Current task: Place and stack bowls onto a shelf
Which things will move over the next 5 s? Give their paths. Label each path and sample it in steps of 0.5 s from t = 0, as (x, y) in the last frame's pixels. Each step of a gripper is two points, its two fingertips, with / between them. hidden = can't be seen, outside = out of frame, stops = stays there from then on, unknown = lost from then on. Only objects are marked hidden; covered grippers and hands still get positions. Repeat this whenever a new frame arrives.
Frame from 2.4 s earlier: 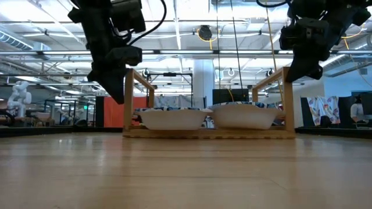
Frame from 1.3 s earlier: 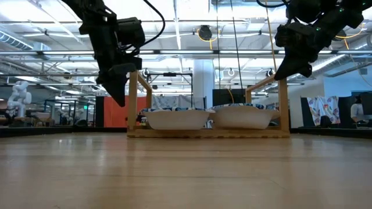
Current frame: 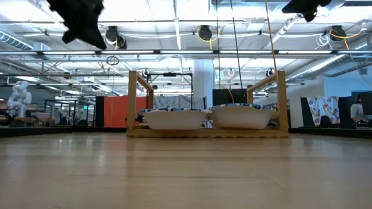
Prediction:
robot's left gripper: (105, 51)/(106, 50) (85, 18)/(85, 17) (80, 12)/(80, 11) outside outside outside (51, 3)/(51, 2) (61, 5)/(61, 5) stops
robot's right gripper: (280, 20)/(280, 20) (300, 2)/(300, 2) outside (278, 4)/(278, 4) (276, 11)/(276, 11) (276, 11)/(276, 11) (266, 21)/(266, 21) (266, 49)/(266, 49) (275, 45)/(275, 45) (282, 43)/(282, 43) (281, 49)/(281, 49)

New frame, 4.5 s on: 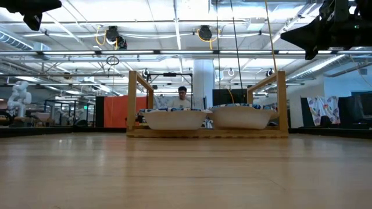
robot's left gripper: (61, 6)/(61, 5) (61, 6)/(61, 5) (61, 6)/(61, 5) (62, 3)/(62, 2) (94, 26)/(94, 25) (98, 47)/(97, 46) (95, 60)/(94, 60) (85, 59)/(85, 59) (85, 59)/(85, 59) (89, 61)/(88, 61) (89, 65)/(89, 64)
robot's right gripper: (281, 43)/(281, 43) (281, 47)/(281, 47) (279, 59)/(279, 59) (279, 72)/(279, 72) stops

